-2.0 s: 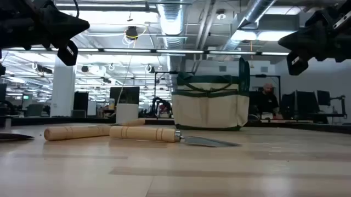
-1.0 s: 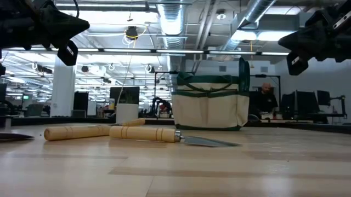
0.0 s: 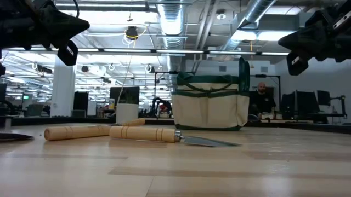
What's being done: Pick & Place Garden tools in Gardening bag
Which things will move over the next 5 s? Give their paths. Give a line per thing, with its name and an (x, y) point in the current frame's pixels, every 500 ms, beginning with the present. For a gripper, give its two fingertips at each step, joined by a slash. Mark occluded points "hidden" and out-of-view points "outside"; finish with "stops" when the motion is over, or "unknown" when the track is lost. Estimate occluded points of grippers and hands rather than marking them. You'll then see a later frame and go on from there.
robot's left gripper: (89, 25)/(89, 24) (89, 25)/(89, 24) (89, 25)/(89, 24) (89, 23)/(89, 23) (91, 23)/(90, 22) (93, 23)/(93, 22) (95, 2)/(95, 2) outside (151, 15)/(153, 3) (144, 73)/(150, 67) (134, 95)/(144, 93)
robot's right gripper: (277, 42)/(277, 42) (277, 42)/(277, 42) (278, 42)/(278, 42) (277, 42)/(277, 42) (277, 42)/(277, 42) (277, 42)/(277, 42) (277, 37)/(277, 37) (275, 30)/(275, 30) (276, 26)/(273, 33) stops

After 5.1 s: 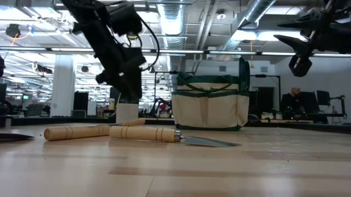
wooden-handled garden tool: (124, 124) (127, 115) (129, 107) (138, 93) (151, 75) (163, 57) (171, 56) (175, 65) (178, 73) (178, 76) (176, 78)
robot's left gripper: (132, 99)/(142, 97) (126, 124)/(135, 125) (130, 125)/(131, 125) (159, 26)/(161, 25) (182, 28)/(183, 27) (169, 31)/(170, 30) (178, 50)/(178, 49) (184, 57)/(185, 56) (179, 64)/(180, 63) (180, 64)/(182, 63) (182, 63)/(185, 60)
robot's right gripper: (276, 25)/(273, 35) (276, 25)/(273, 35) (276, 25)/(273, 34) (276, 28)/(272, 37) (273, 32)/(270, 41) (270, 39)/(269, 47) (270, 41)/(268, 49) (270, 40)/(268, 49) (270, 41)/(268, 49) (269, 43)/(268, 51) (269, 44)/(268, 52)

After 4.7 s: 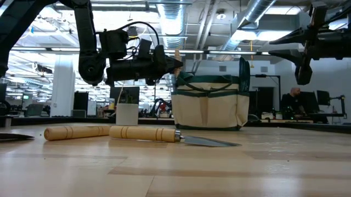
wooden-handled garden tool: (177, 77) (175, 78) (172, 82) (170, 85) (172, 87) (174, 88) stops
robot's left gripper: (180, 65)/(182, 62) (182, 63)/(186, 59) (177, 66)/(178, 65) (176, 68)/(177, 68) (176, 69)/(182, 65) (184, 68)/(194, 62) (181, 65)/(191, 60) (161, 38)/(169, 32) (144, 41)/(150, 26) (119, 96)/(129, 79) (121, 34)/(131, 2)
robot's right gripper: (269, 43)/(268, 51) (269, 44)/(268, 52) (269, 44)/(268, 52) (269, 45)/(268, 53) (268, 48)/(268, 55) (268, 47)/(268, 54) (268, 47)/(268, 54) (268, 46)/(268, 54) (269, 48)/(268, 55) (269, 47)/(268, 55) (267, 22)/(264, 31)

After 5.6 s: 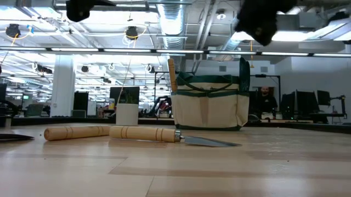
wooden-handled steel trowel: (174, 136) (174, 136) (174, 128) (175, 84) (175, 40) (176, 6) (178, 9) (181, 13) (195, 20) (199, 37) (195, 53)
robot's left gripper: (116, 2)/outside outside outside outside outside outside outside stops
robot's right gripper: (233, 18)/(231, 28) (165, 57)/(169, 65) (123, 102)/(136, 103) (134, 143)/(143, 136) (138, 94)/(142, 93) (180, 0)/(183, 1) (193, 32)/(196, 32) (177, 2)/(179, 3) (197, 16)/(200, 17) (199, 26)/(202, 27) (192, 47)/(195, 47)

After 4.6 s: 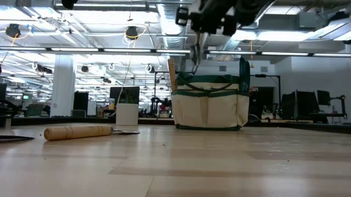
wooden-handled steel trowel: (197, 40) (195, 56) (192, 68) (192, 68) (194, 67) (195, 62) (194, 69) (192, 66) (190, 63) (186, 60) (181, 57)
robot's left gripper: outside outside outside outside outside outside outside outside (160, 12)/outside (174, 26)/(166, 15) (179, 37)/(172, 27)
robot's right gripper: (196, 32)/(198, 33) (193, 48)/(196, 49) (189, 60)/(192, 61) (188, 58)/(191, 59) (191, 62)/(194, 63) (192, 56)/(195, 56) (191, 64)/(194, 64) (190, 58)/(193, 58) (187, 52)/(190, 52) (181, 48)/(184, 48) (177, 45)/(180, 45)

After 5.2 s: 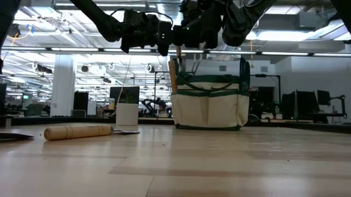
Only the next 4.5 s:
wooden-handled steel trowel: (179, 56) (178, 55) (175, 54) (173, 54) (173, 48) (180, 49) (188, 56) (192, 63) (192, 67) (194, 68)
robot's left gripper: (179, 36)/(172, 25) (180, 33)/(174, 24) (178, 29)/(176, 27) (175, 29)/(174, 27) (173, 24)/(172, 23) (178, 17)/(176, 16) (188, 34)/(186, 33) (193, 39)/(192, 38) (195, 42)/(193, 41) (196, 45)/(194, 43)
robot's right gripper: (175, 42)/(178, 43) (173, 41)/(176, 41) (172, 40)/(175, 40) (169, 29)/(179, 29) outside outside outside outside outside outside

